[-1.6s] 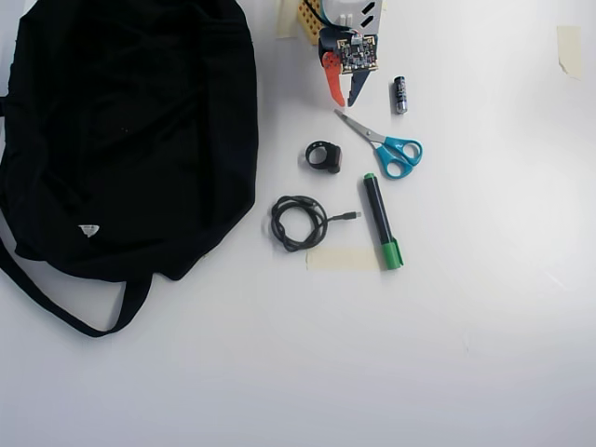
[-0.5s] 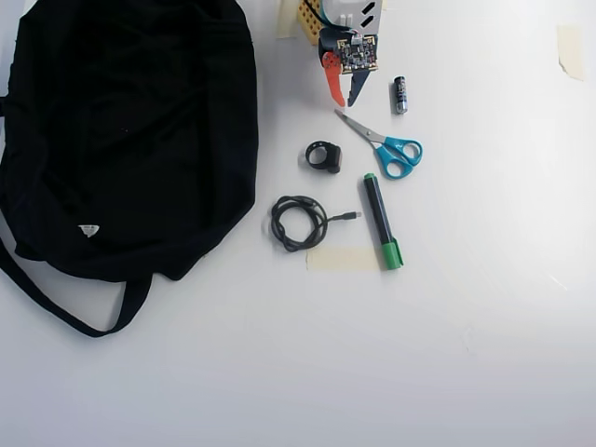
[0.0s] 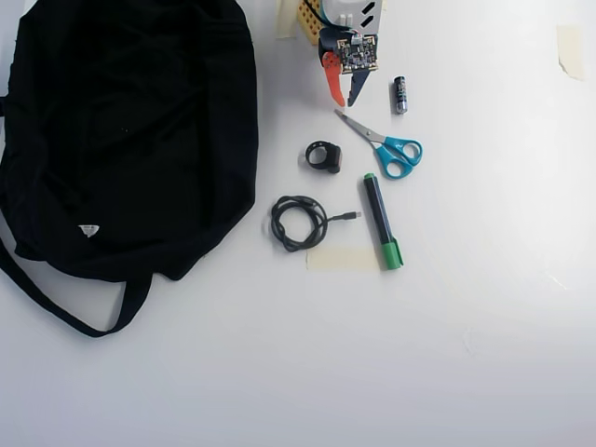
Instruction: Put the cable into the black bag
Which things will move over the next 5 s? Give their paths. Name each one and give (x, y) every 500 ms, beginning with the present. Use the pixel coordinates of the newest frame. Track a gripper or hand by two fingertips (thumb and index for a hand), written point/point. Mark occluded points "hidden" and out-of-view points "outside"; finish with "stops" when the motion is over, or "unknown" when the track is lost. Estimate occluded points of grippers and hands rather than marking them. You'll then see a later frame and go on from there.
orange and grey gripper: (343, 105)/(349, 105) (354, 127)/(361, 127) (364, 156)/(372, 156) (373, 212)/(383, 212) (377, 254)/(389, 255) (374, 262)/(386, 263) (364, 242)/(375, 243) (352, 216)/(362, 217) (340, 190)/(348, 191) (309, 202)/(328, 205) (284, 210)/(310, 217)

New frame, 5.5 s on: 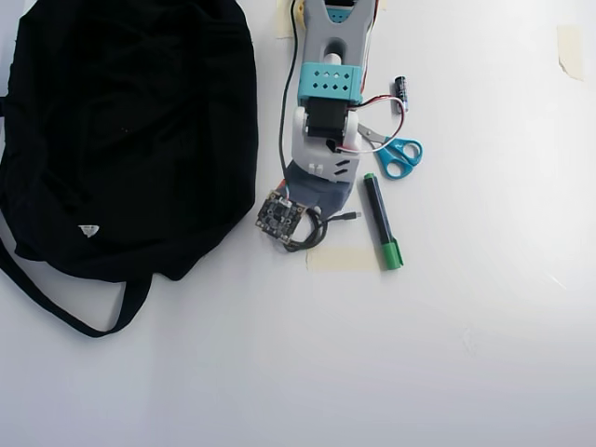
coiled black cable: (302, 223) (302, 223) (302, 223) (302, 223) (302, 223) (308, 230) (322, 238) (339, 225) (354, 195) (327, 160) (225, 115)
orange and grey gripper: (282, 201)/(306, 216) (280, 197)/(303, 215) (278, 197)/(302, 217) (273, 198)/(300, 219) (270, 202)/(295, 226) (278, 212)/(295, 228) (294, 220)/(301, 225) (312, 209)/(318, 214) (327, 186)/(335, 190) (300, 150)/(309, 154) (203, 99)/(210, 104)

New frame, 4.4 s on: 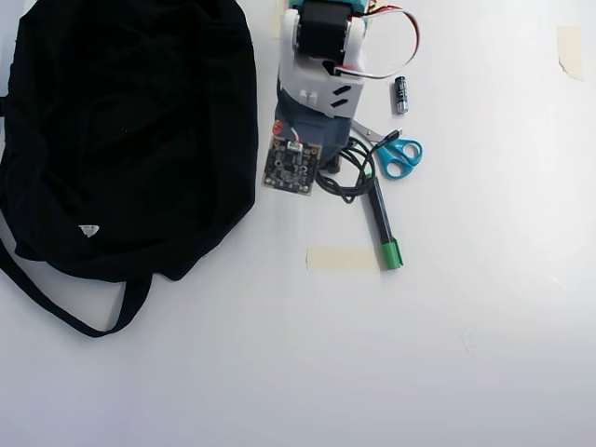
coiled black cable: (347, 169) (246, 124) (144, 79) (138, 86) stops
orange and grey gripper: (319, 160)/(329, 164) (222, 109)/(230, 114) (125, 59)/(131, 64) (108, 67)/(122, 75) (290, 93)/(316, 101) (342, 85)/(349, 87) (341, 91)/(349, 93) (341, 98)/(349, 99) (341, 104)/(348, 105) stops

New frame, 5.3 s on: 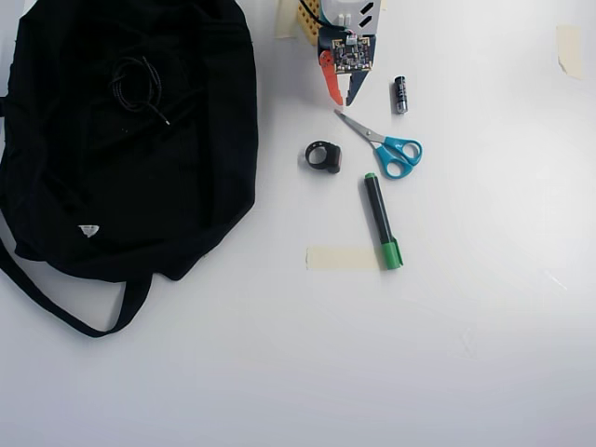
coiled black cable: (138, 86) (138, 86) (138, 86) (146, 84) (252, 133) (488, 264) hidden hidden hidden hidden (323, 211)
green-capped marker: (383, 222) (383, 222) (383, 222) (383, 222) (383, 222) (383, 222) (366, 231) (338, 234) (373, 237) (387, 237) (390, 237)
blue-handled scissors: (385, 145) (385, 145) (385, 145) (385, 145) hidden (385, 145) (385, 145) (385, 145) (385, 145) (385, 145) (397, 148)
hand on the left: outside outside outside (166, 74)/(146, 68) (267, 126)/(256, 122) (517, 250)/(501, 249) outside outside outside outside (341, 196)/(326, 199)
hand on the right: outside outside outside outside outside (551, 149)/(527, 155) (402, 199)/(383, 205) (346, 213)/(327, 218) (382, 215)/(362, 221) (417, 178)/(390, 178) (446, 149)/(422, 149)

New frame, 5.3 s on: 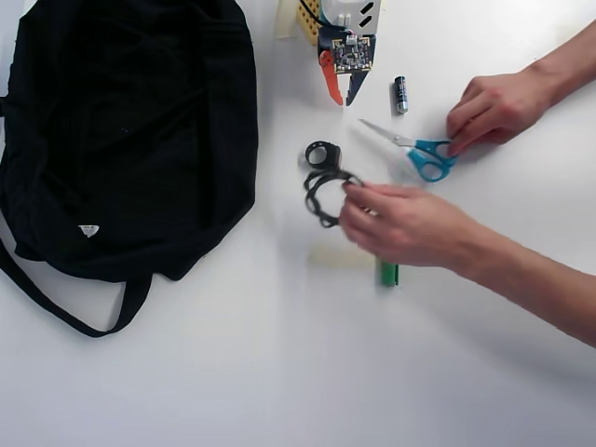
coiled black cable: (339, 198) (390, 143) (390, 143) (390, 143) (390, 146) (390, 161) (396, 162) stops
green-capped marker: (390, 237) (390, 237) (397, 245) (397, 245) (396, 246) (394, 253) stops
blue-handled scissors: (415, 151) (539, 100) (402, 179) (303, 242) stops
hand on the left: (361, 184)/(345, 187) (419, 133)/(399, 138) (385, 240)/(370, 253) (376, 251)/(347, 254) (373, 221)/(343, 227) (386, 220)/(373, 237) (396, 217)/(376, 228) (422, 216)/(382, 211) outside outside outside
hand on the right: (462, 148)/(450, 154) (583, 101)/(573, 104) (452, 170)/(443, 179) (365, 214)/(346, 221) (436, 141)/(403, 142) (421, 150)/(399, 163) (428, 150)/(404, 164) (428, 150)/(405, 164) outside outside outside

